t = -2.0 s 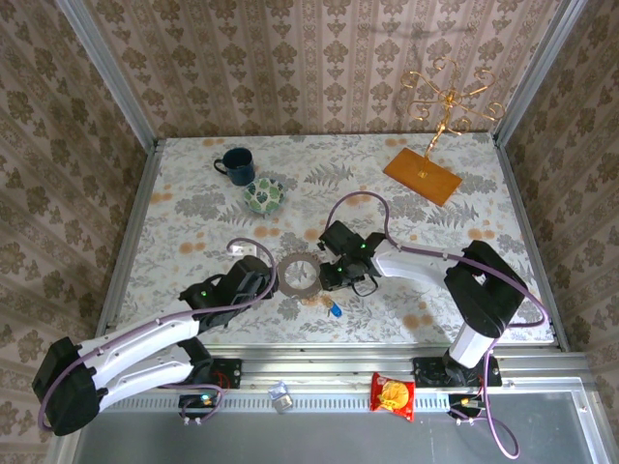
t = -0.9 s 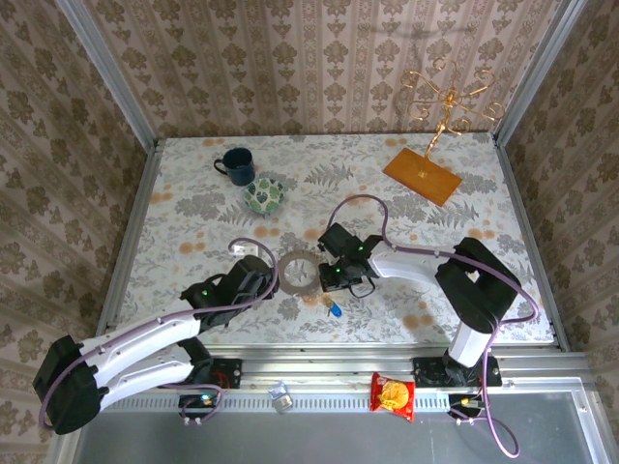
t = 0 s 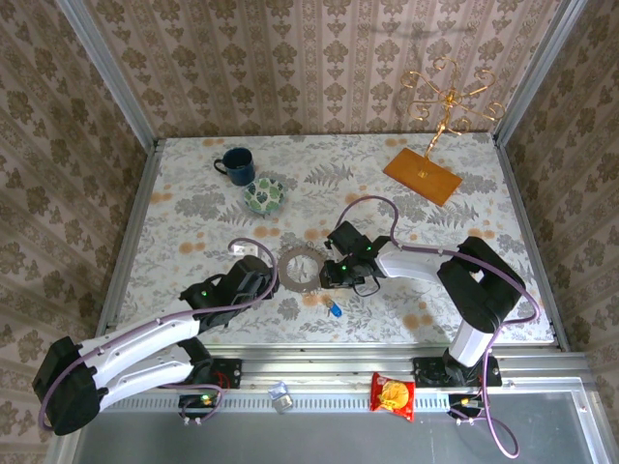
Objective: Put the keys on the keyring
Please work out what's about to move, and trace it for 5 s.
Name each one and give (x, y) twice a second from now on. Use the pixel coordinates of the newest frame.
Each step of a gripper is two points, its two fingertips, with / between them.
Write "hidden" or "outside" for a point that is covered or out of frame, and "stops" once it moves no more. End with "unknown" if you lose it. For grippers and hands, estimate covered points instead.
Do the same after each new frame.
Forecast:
metal keyring disc: (302, 270) (302, 270) (302, 270) (301, 270) (303, 267) (307, 274) (311, 280) (312, 283) (315, 286) (318, 289) (319, 290)
key with green tag: hidden hidden hidden hidden (288, 284) (295, 303) (302, 310) (303, 308) (312, 308) (319, 311) (319, 312)
robot's left gripper: (257, 274)/(273, 273) (257, 274)/(272, 273) (257, 273)/(272, 272) (257, 273)/(272, 273) (259, 251)/(274, 257) (291, 252)/(296, 260) (307, 266)/(309, 275) stops
robot's right gripper: (324, 284)/(331, 283) (324, 283)/(329, 283) (324, 283)/(328, 283) (323, 282)/(324, 282) (322, 268)/(322, 268) (316, 268)/(316, 268) (313, 269)/(313, 269) (309, 269)/(309, 269) (311, 275)/(312, 258) (322, 275)/(328, 260) (314, 285)/(316, 273)

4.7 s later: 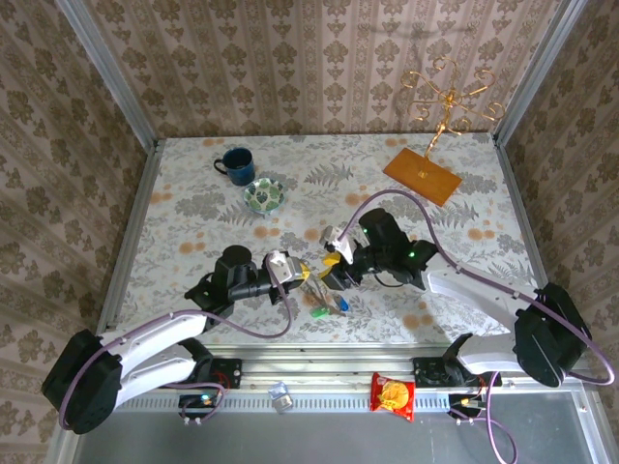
robot's left gripper: (308, 271)/(309, 272) (308, 270)/(308, 270) (308, 270)/(308, 271) (308, 270)/(308, 270) (308, 270)/(308, 270) (310, 272)/(310, 273) (305, 268)/(309, 280) (303, 273)/(307, 284) (307, 274)/(309, 282) stops
robot's right gripper: (319, 278)/(323, 264) (316, 295)/(316, 282) (318, 278)/(320, 259) (320, 292)/(319, 275) (323, 283)/(323, 270) (314, 274)/(314, 267) (314, 273)/(314, 272) (312, 276)/(312, 276) (313, 280)/(312, 279) (310, 281)/(310, 280) (317, 276)/(316, 264)

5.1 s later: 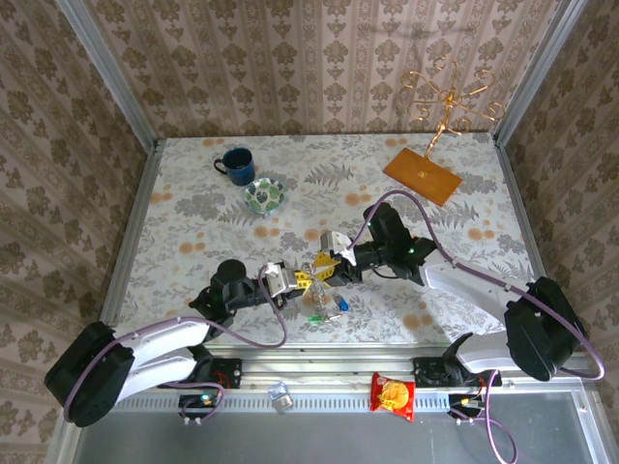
key with green tag: (321, 318) (320, 319) (309, 311) (305, 316) (309, 317) (314, 317) (317, 316) (320, 322) (317, 321) (315, 311) (319, 311)
robot's left gripper: (312, 280)/(312, 280) (312, 279)/(313, 280) (305, 270)/(309, 280) (307, 274)/(309, 281) (310, 278)/(310, 278) (311, 276)/(311, 277) (307, 269)/(311, 279) (307, 270)/(309, 278) (309, 274)/(309, 275) (312, 272)/(312, 273) (307, 266)/(310, 274)
robot's right gripper: (316, 277)/(315, 266) (312, 277)/(312, 276) (315, 275)/(315, 274) (312, 279)/(312, 279) (317, 279)/(316, 266) (316, 278)/(316, 268) (315, 274)/(315, 274) (316, 277)/(316, 276) (318, 277)/(317, 264) (314, 274)/(313, 264) (314, 272)/(314, 271)

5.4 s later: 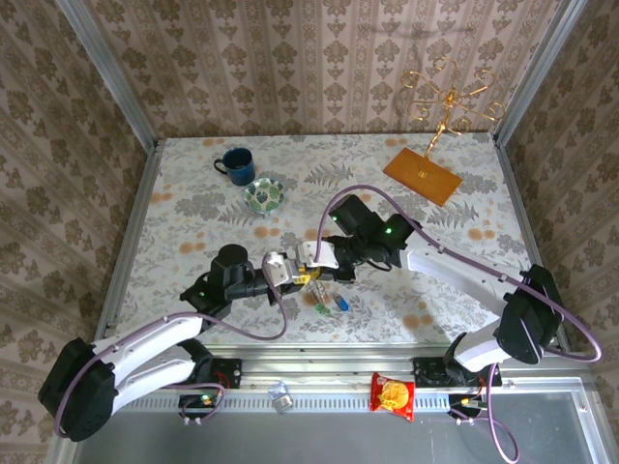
key with green tag: (322, 309) (321, 313) (324, 311) (324, 314) (322, 316) (320, 315) (322, 315) (328, 315) (330, 316) stops
robot's right gripper: (313, 275)/(313, 274) (321, 274)/(320, 261) (314, 270)/(314, 261) (315, 267)/(315, 266) (317, 271)/(317, 270) (316, 274)/(315, 273) (312, 273)/(312, 272) (324, 272)/(324, 259) (316, 272)/(315, 261) (316, 268)/(316, 267) (316, 271)/(316, 270)

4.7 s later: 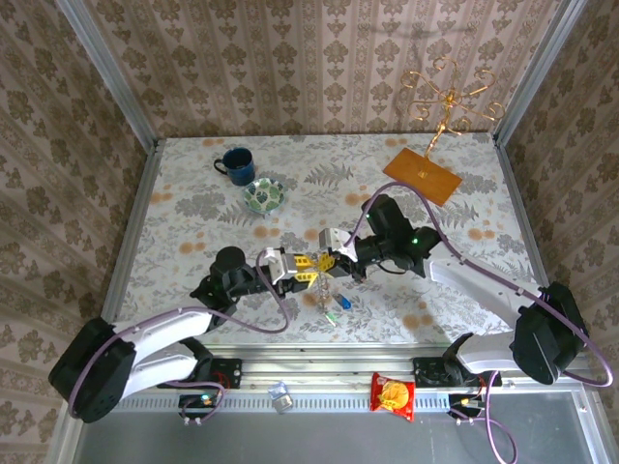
metal keyring disc: (320, 282) (320, 283) (320, 284) (320, 283) (318, 282) (320, 284) (321, 284) (321, 283) (320, 283) (313, 284) (308, 285)
robot's left gripper: (315, 265)/(317, 273) (314, 271)/(315, 273) (316, 271)/(316, 271) (318, 269)/(318, 269) (314, 267)/(315, 271) (315, 273)/(315, 273) (316, 270)/(316, 271) (316, 267)/(317, 270) (316, 268)/(317, 271) (311, 269)/(311, 269) (304, 273)/(304, 273)
robot's right gripper: (319, 269)/(318, 268) (314, 273)/(314, 272) (325, 271)/(325, 260) (319, 269)/(319, 263) (320, 268)/(320, 267) (316, 273)/(316, 272) (323, 273)/(322, 263) (319, 268)/(319, 267) (318, 271)/(318, 270) (336, 264)/(343, 252) (337, 287)/(346, 280)

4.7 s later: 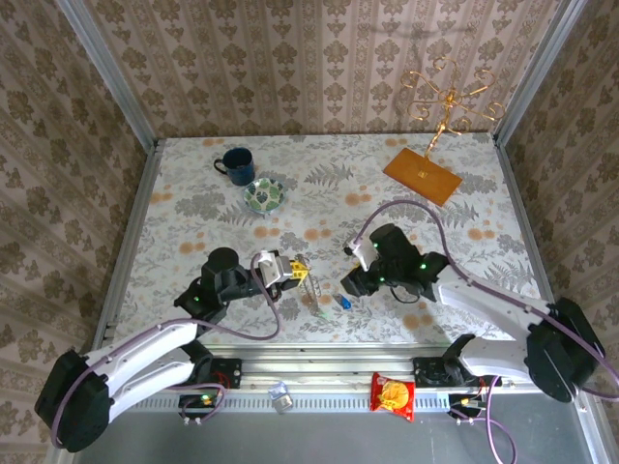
key with blue tag: (342, 302) (342, 302) (342, 302) (342, 302) (344, 302) (333, 280) (325, 264) hidden hidden hidden hidden
robot's right gripper: (343, 281)/(351, 272) (331, 288)/(340, 281) (332, 299)/(340, 292) (334, 297)/(340, 292) (335, 295)/(337, 293) (333, 274)/(334, 273) (320, 259)/(320, 258) (316, 265)/(316, 264) stops

